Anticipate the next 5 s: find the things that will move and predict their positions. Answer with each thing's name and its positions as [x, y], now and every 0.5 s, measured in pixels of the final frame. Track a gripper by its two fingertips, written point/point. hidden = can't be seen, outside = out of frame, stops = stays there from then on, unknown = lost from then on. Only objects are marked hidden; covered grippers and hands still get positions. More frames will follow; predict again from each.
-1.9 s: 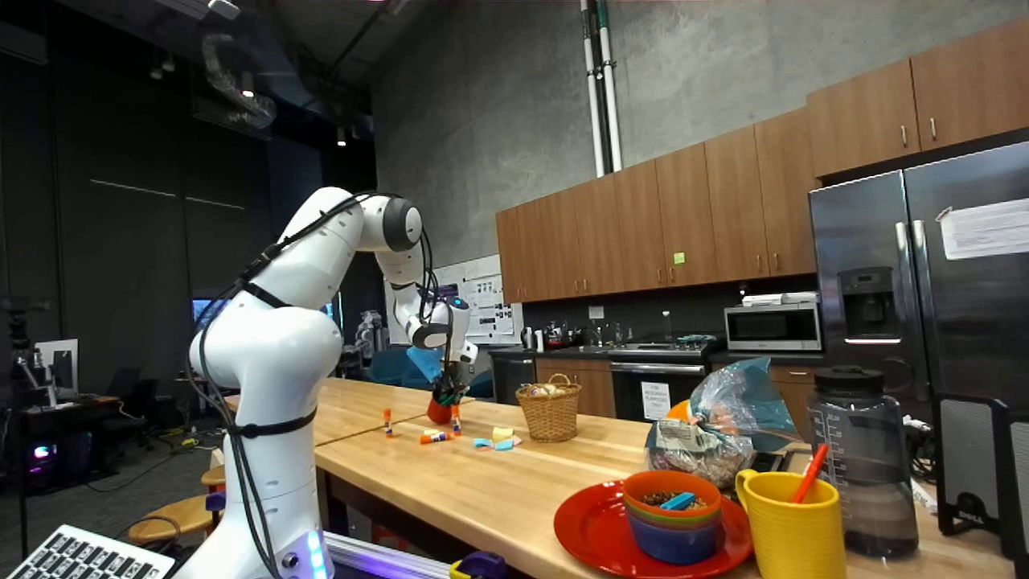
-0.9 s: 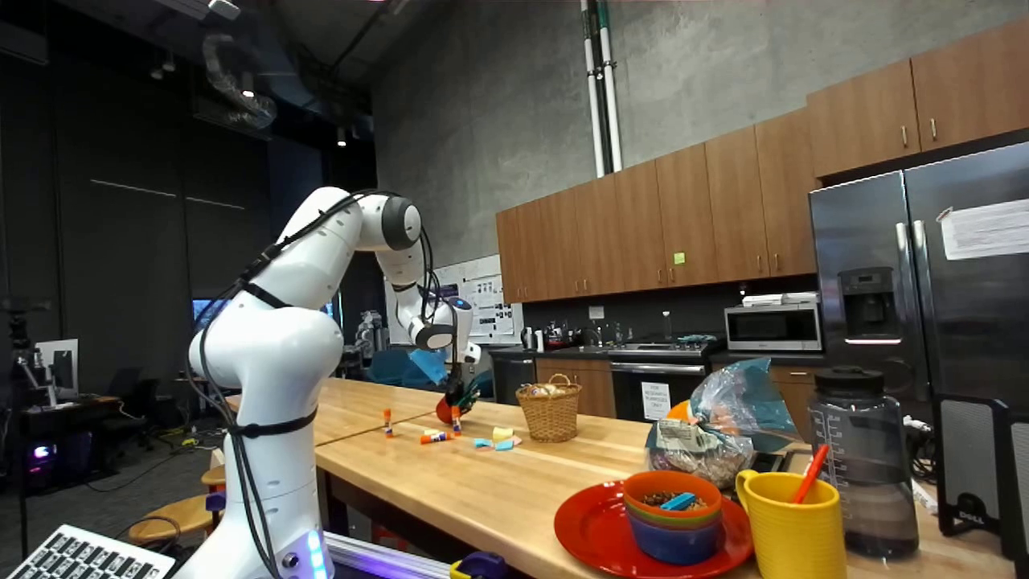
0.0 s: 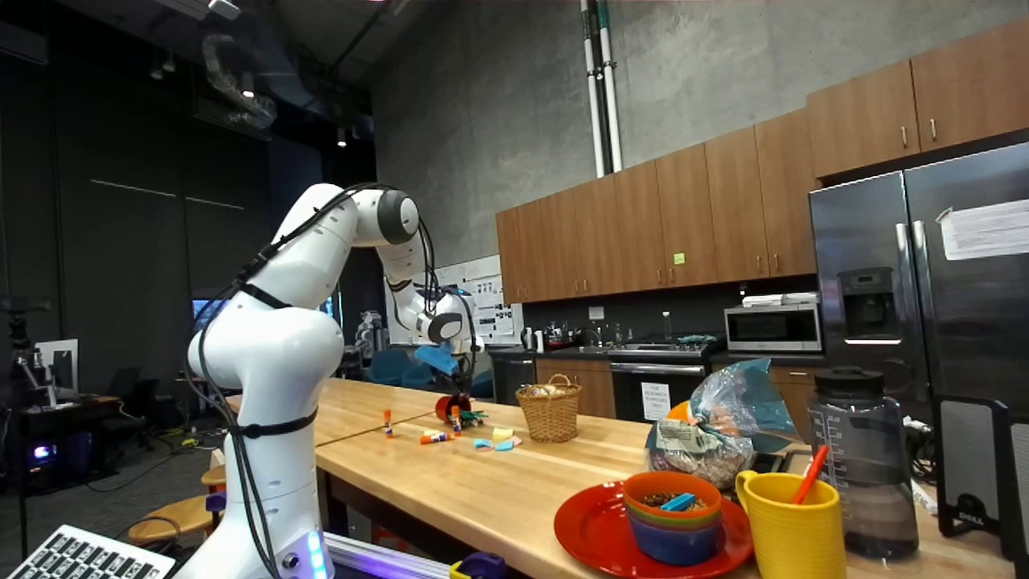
gripper: [458, 400]/[437, 388] [454, 395]/[433, 386] [451, 395]/[427, 390] [455, 389]/[427, 387] [462, 398]/[434, 401] [468, 408]/[442, 415] [469, 415]/[445, 422] [466, 417]/[454, 421] [472, 417]/[465, 419] [497, 409]/[490, 412] [507, 411]/[500, 414]

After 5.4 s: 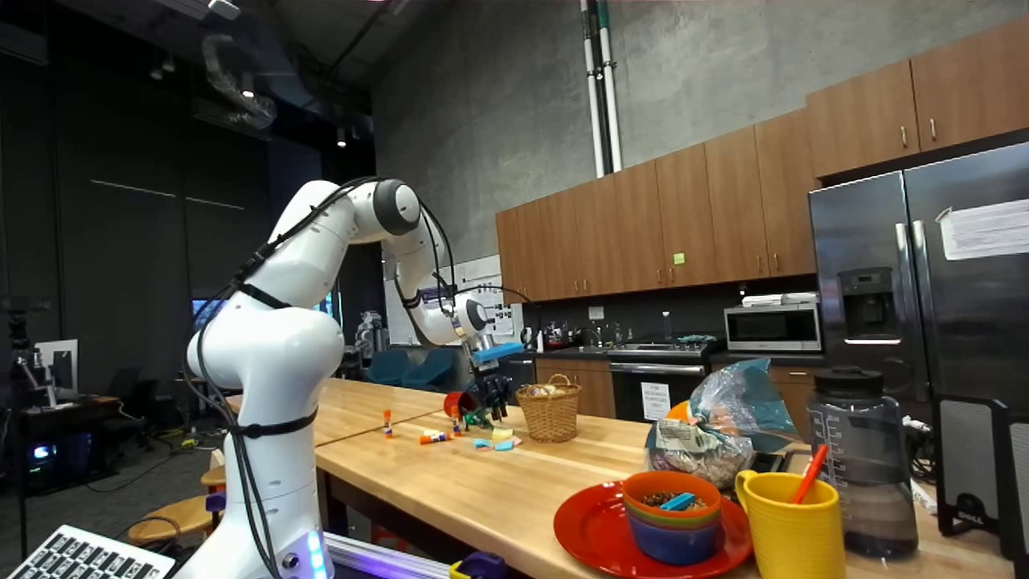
glue stick with orange cap: [455, 421] [453, 423] [452, 425] [450, 426] [442, 431] stops
gripper: [504, 416]/[497, 419] [508, 406]/[488, 414] [503, 399]/[475, 408] [485, 402]/[456, 409] [485, 397]/[456, 404] [478, 400]/[448, 406] [482, 406]/[450, 414] [475, 420]/[440, 425] [457, 443]/[428, 445] [445, 451]/[438, 451] [437, 448]/[437, 448]

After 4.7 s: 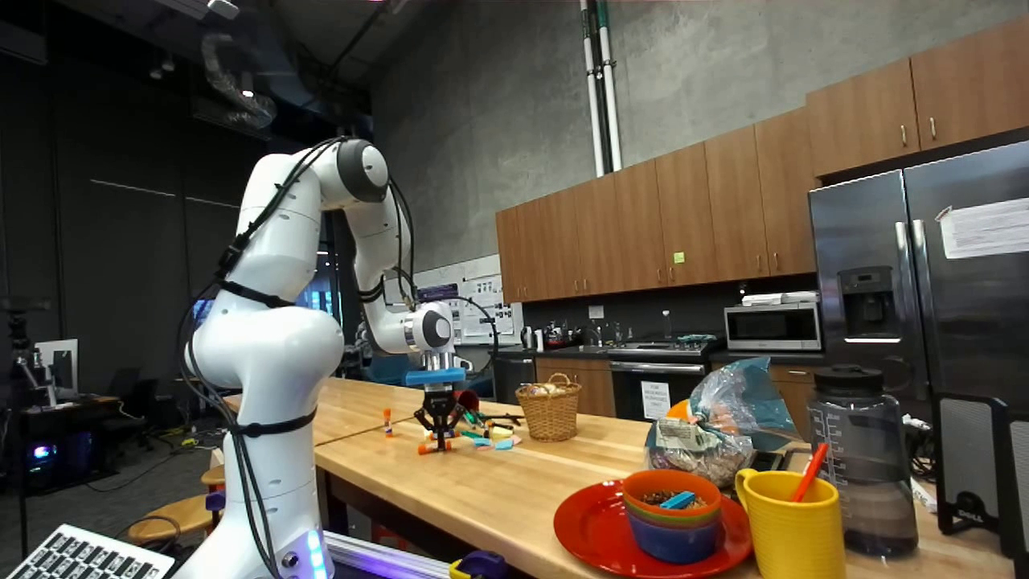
gripper: [442, 449]/[442, 449] [429, 448]/[429, 448] [422, 442]/[422, 442] [426, 432]/[426, 432] [428, 429]/[427, 429] [428, 420]/[427, 420] [434, 406]/[419, 407] [444, 390]/[416, 392] [459, 384]/[432, 386] [486, 377]/[460, 379] [519, 378]/[493, 380]

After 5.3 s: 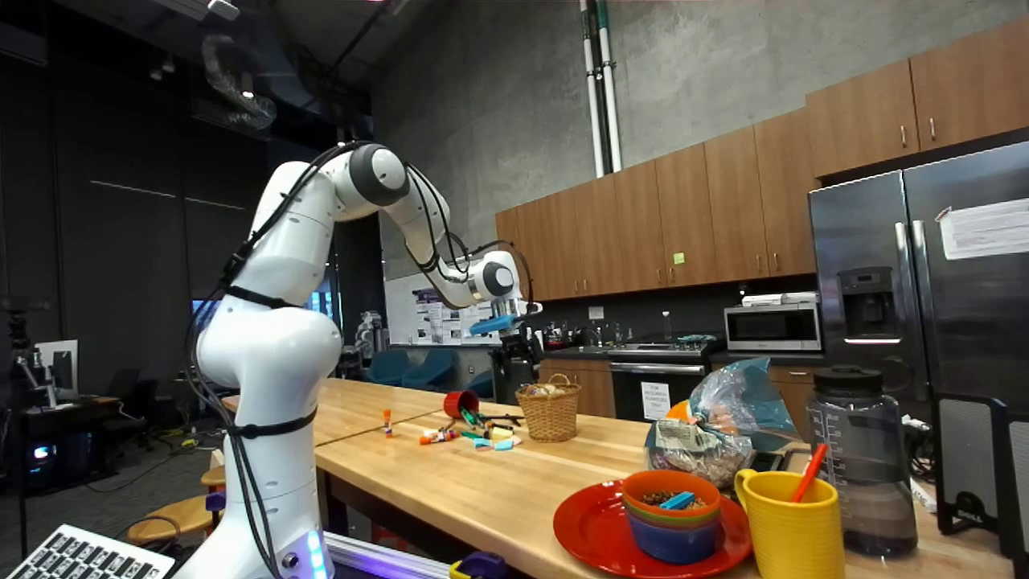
pale yellow block: [548, 389] [548, 389] [547, 389] [543, 383] [522, 369] [507, 389] [502, 423] stops
gripper: [535, 380]/[510, 382] [560, 383]/[537, 385] [557, 396]/[544, 396] [553, 387]/[541, 388] [530, 365]/[517, 365] [508, 368]/[495, 368] [511, 367]/[487, 368] [529, 369]/[503, 372] [542, 371]/[517, 376] [548, 373]/[526, 380] [553, 380]/[532, 389]

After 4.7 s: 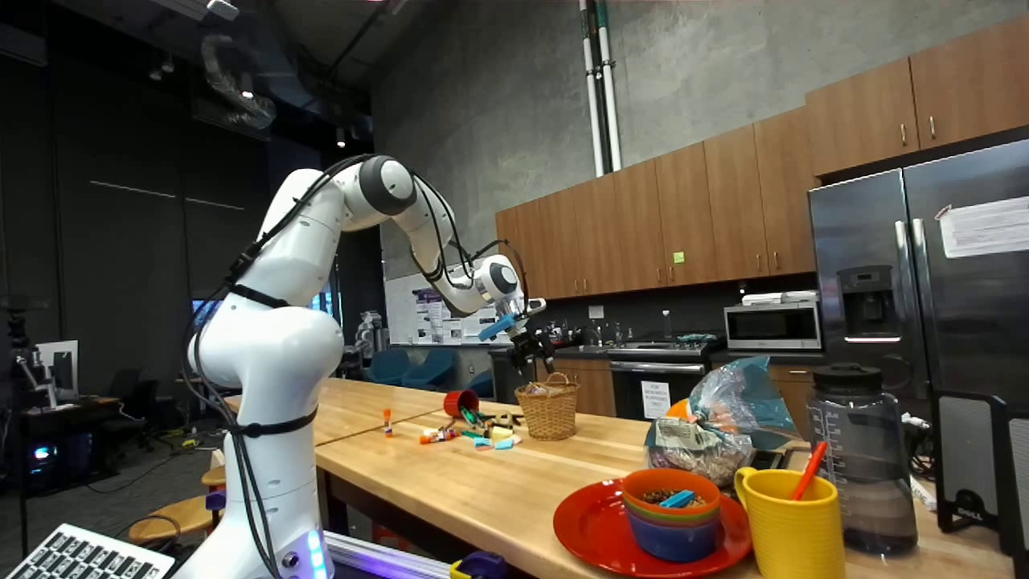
small clear plastic bag: [542, 394] [542, 394] [543, 394] [545, 394] [545, 394] [545, 394] [545, 394] [545, 394] [545, 394] [545, 387] [526, 360]
gripper: [551, 374]/[530, 382] [554, 383]/[534, 392] [553, 389]/[541, 394] [549, 390]/[547, 391] [550, 386]/[548, 386] [554, 381]/[544, 385] [556, 377]/[540, 384] [557, 384]/[545, 389] [554, 389]/[551, 390] [547, 373]/[546, 373] [530, 342]/[530, 342]

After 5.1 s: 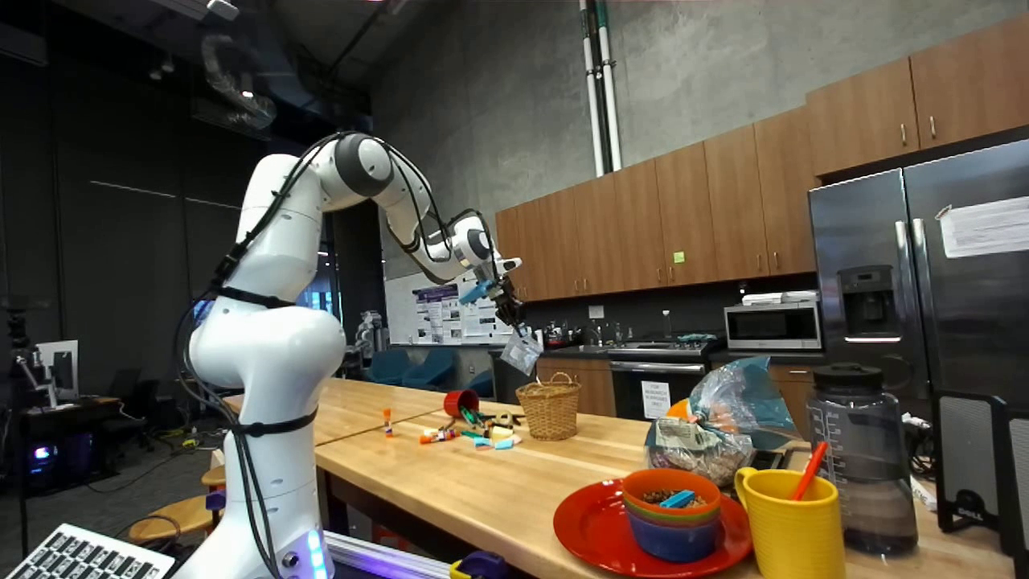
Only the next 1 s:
small clear plastic bag: [521, 352] [480, 334] [461, 423]
gripper: [523, 336]/[523, 336] [490, 312]/[489, 312] [469, 296]/[455, 295]

